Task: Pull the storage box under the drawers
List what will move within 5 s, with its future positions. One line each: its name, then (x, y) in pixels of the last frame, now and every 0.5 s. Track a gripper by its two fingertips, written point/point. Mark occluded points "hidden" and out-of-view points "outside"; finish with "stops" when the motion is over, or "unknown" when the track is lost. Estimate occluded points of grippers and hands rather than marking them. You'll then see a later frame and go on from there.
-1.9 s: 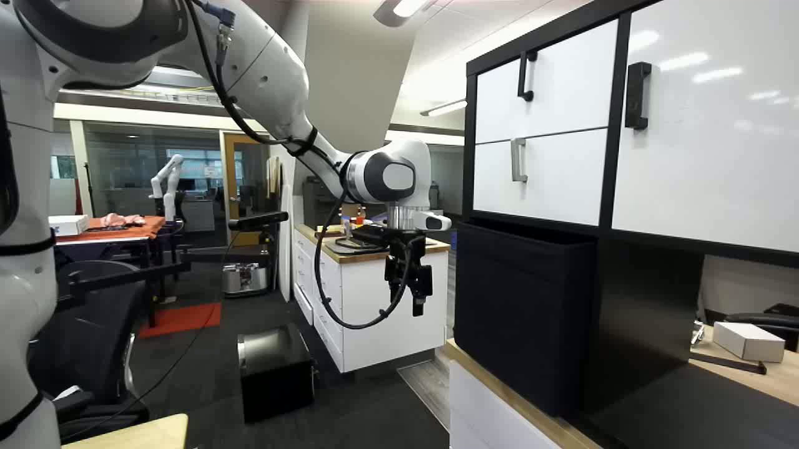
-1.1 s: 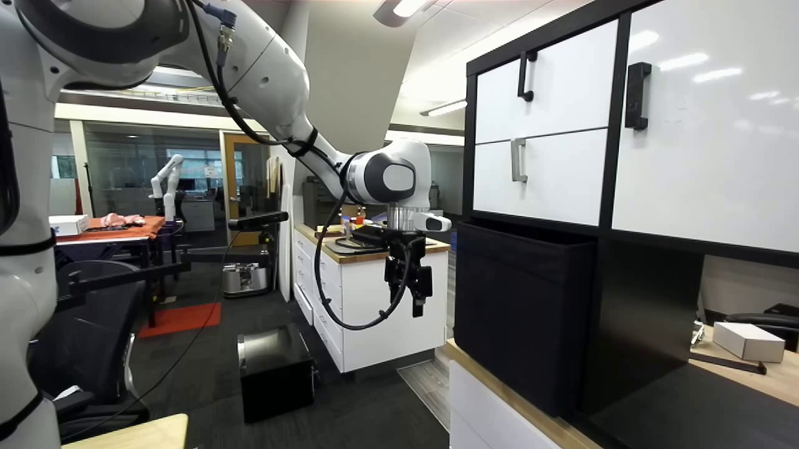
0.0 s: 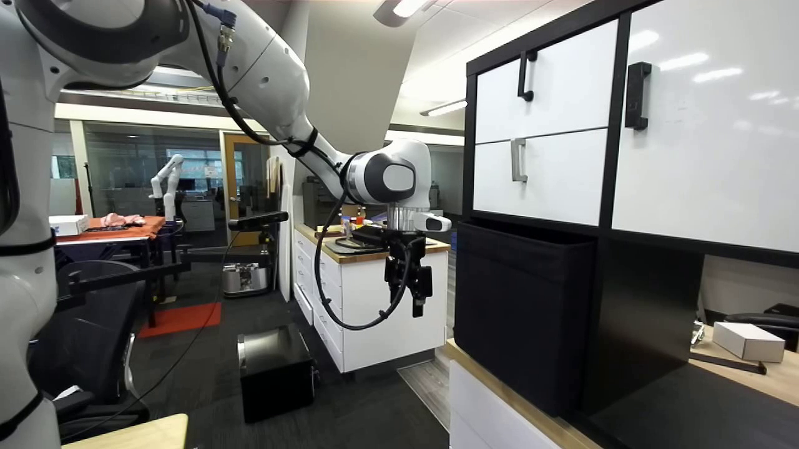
gripper: (417, 316)/(396, 304) (417, 316)/(396, 305) (421, 314)/(400, 303) (436, 308)/(414, 296) (444, 300)/(421, 289) (434, 297)/(412, 287) (423, 297)/(401, 287) (417, 289)/(396, 280) (428, 274)/(402, 266) (449, 264)/(414, 260) (467, 250)/(427, 252)

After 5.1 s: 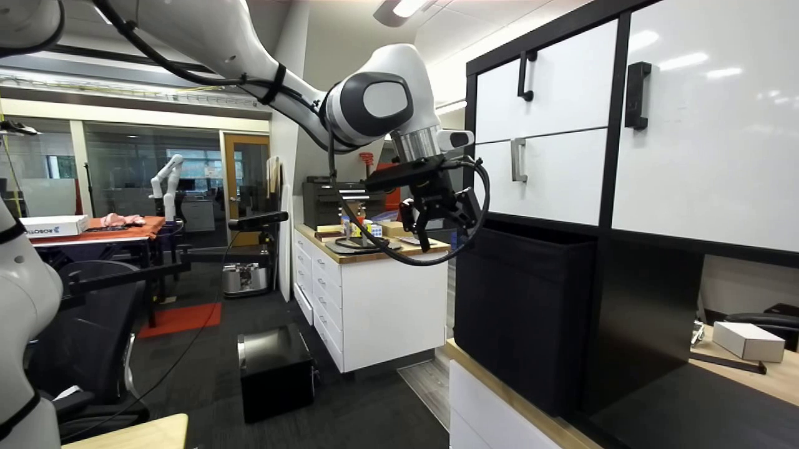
gripper: (470, 248)/(429, 251) (489, 238)/(446, 246) (509, 232)/(464, 243) (527, 233)/(483, 246) (538, 244)/(495, 258) (534, 257)/(503, 267) (525, 263)/(515, 266) (520, 264)/(511, 266) (514, 264)/(506, 267) (497, 268)/(488, 271) (486, 270)/(477, 274)

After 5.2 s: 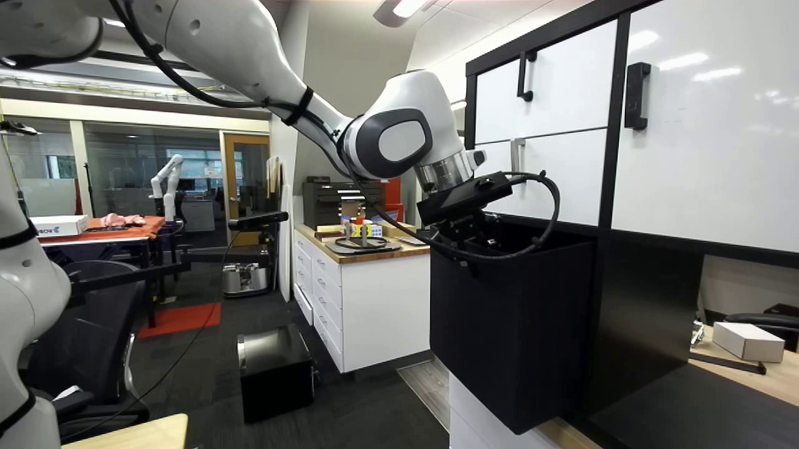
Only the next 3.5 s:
gripper: (484, 271)/(475, 274) (481, 272)/(473, 275) (464, 277)/(455, 281) (456, 281)/(440, 287) (461, 269)/(423, 283) (464, 245)/(422, 264) (457, 237)/(413, 250) (448, 224)/(404, 230)

